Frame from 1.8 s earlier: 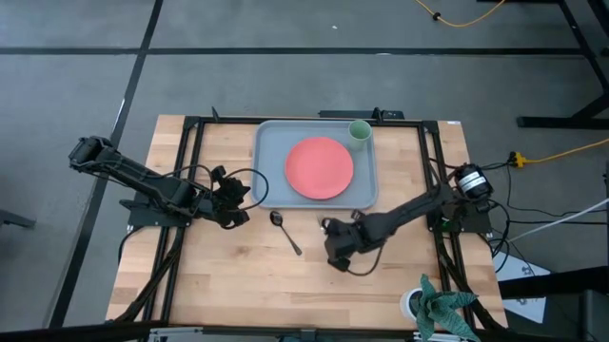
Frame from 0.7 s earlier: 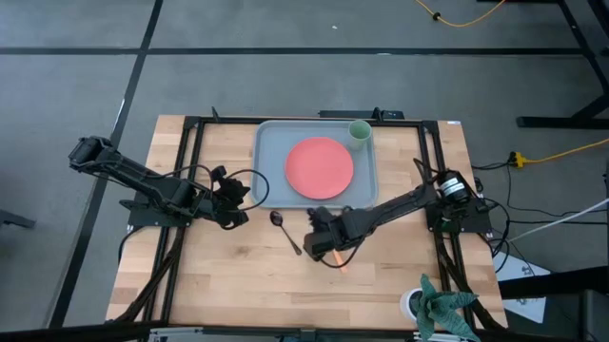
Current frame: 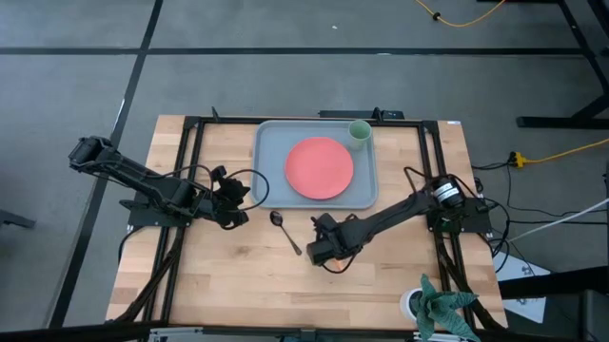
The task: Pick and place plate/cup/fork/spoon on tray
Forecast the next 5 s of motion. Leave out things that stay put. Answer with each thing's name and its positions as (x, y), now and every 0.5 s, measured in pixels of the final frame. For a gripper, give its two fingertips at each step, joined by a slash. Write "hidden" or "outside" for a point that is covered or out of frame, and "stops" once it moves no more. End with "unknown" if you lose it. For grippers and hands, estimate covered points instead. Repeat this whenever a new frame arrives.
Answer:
fork with orange handle: (332, 245) (332, 245) (332, 245) (333, 245) (338, 232) (353, 198) (362, 174) stops
robot's left gripper: (251, 188)/(251, 188) (251, 188)/(251, 188) (251, 188)/(251, 188) (251, 188)/(251, 188) (251, 188)/(251, 188) (251, 191)/(251, 191) (251, 192)/(251, 192) (251, 194)/(251, 194) (251, 194)/(251, 194) (268, 210)/(268, 210) (303, 235)/(303, 235)
robot's right gripper: (327, 240)/(332, 236) (330, 245)/(335, 241) (330, 246)/(336, 242) (333, 247)/(335, 245) (329, 243)/(331, 242) (353, 191)/(355, 190) (360, 176)/(363, 176) (359, 172)/(365, 171) (350, 176)/(361, 173) (347, 220)/(354, 211) (360, 246)/(362, 234)

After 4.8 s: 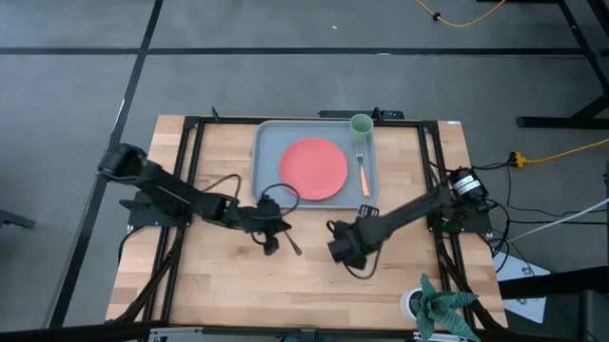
dark metal spoon: (285, 232) (285, 232) (285, 232) (285, 232) hidden hidden hidden (245, 239) (241, 233) stops
robot's left gripper: (291, 227)/(291, 227) (303, 243)/(303, 243) (279, 235)/(279, 235) (287, 230)/(287, 230) (298, 239)/(298, 239) (272, 242)/(272, 242) (249, 231)/(249, 231) (225, 222)/(225, 222) (222, 211)/(222, 211) (231, 197)/(231, 197) (232, 202)/(232, 203)
robot's right gripper: (357, 241)/(360, 229) (365, 245)/(366, 233) (365, 244)/(367, 232) (363, 242)/(365, 230) (364, 242)/(365, 230) (363, 241)/(365, 229) (361, 240)/(363, 228) (361, 239)/(363, 227) (359, 235)/(362, 223) (355, 206)/(360, 195) (350, 206)/(355, 195)

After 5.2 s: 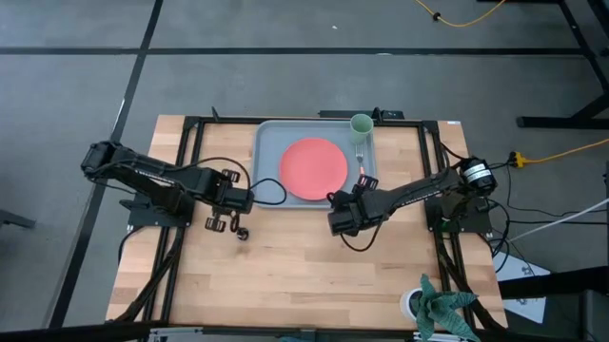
dark metal spoon: (239, 230) (238, 233) (239, 235) (241, 233) (252, 231) (259, 181) (267, 168) (270, 168) stops
robot's left gripper: (231, 203)/(231, 205) (233, 210)/(230, 214) (237, 219)/(234, 223) (236, 221)/(234, 224) (239, 229)/(239, 229) (267, 172)/(267, 172) (268, 161)/(268, 161) (269, 170)/(270, 170) (268, 168)/(271, 168) (276, 160)/(278, 162) (271, 150)/(272, 152)
robot's right gripper: (349, 204)/(354, 193) (348, 204)/(353, 193) (349, 204)/(354, 193) (350, 204)/(355, 193) (350, 204)/(354, 193) (357, 204)/(360, 193) (359, 206)/(361, 194) (367, 206)/(370, 195) (364, 207)/(366, 196) (383, 192)/(385, 181) (374, 178)/(382, 168)

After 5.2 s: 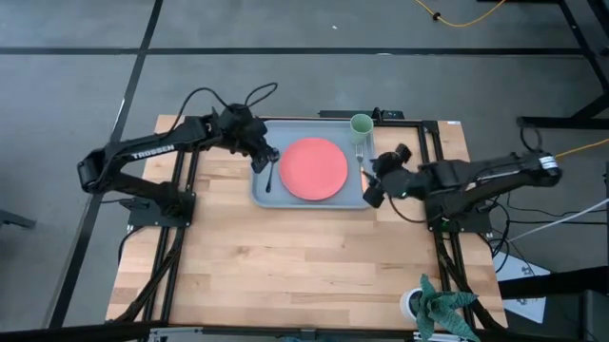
robot's right gripper: (364, 172)/(371, 162) (345, 188)/(347, 176) (349, 173)/(354, 162) (365, 180)/(369, 171) (367, 182)/(370, 174) (368, 180)/(371, 172) (369, 181)/(369, 181) (369, 181)/(369, 181) (369, 184)/(369, 183) (365, 186)/(365, 186) (365, 180)/(366, 180)

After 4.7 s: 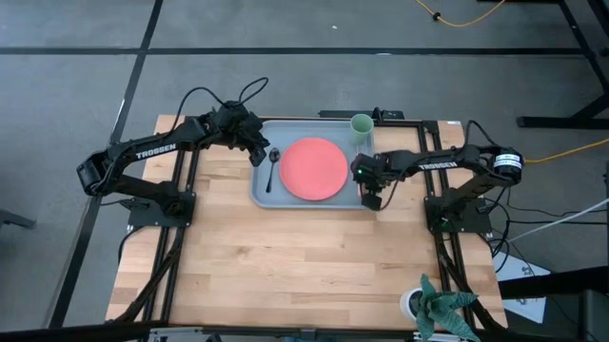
robot's left gripper: (268, 142)/(269, 144) (269, 158)/(269, 160) (260, 171)/(260, 173) (253, 185)/(253, 187) (246, 184)/(246, 186) (241, 181)/(241, 183) stops
robot's right gripper: (368, 186)/(368, 186) (361, 195)/(361, 194) (368, 198)/(368, 198) (376, 189)/(376, 188) (390, 190)/(390, 190) (391, 189)/(391, 189) (391, 183)/(391, 183) (385, 185)/(385, 185) (382, 188)/(382, 187) stops

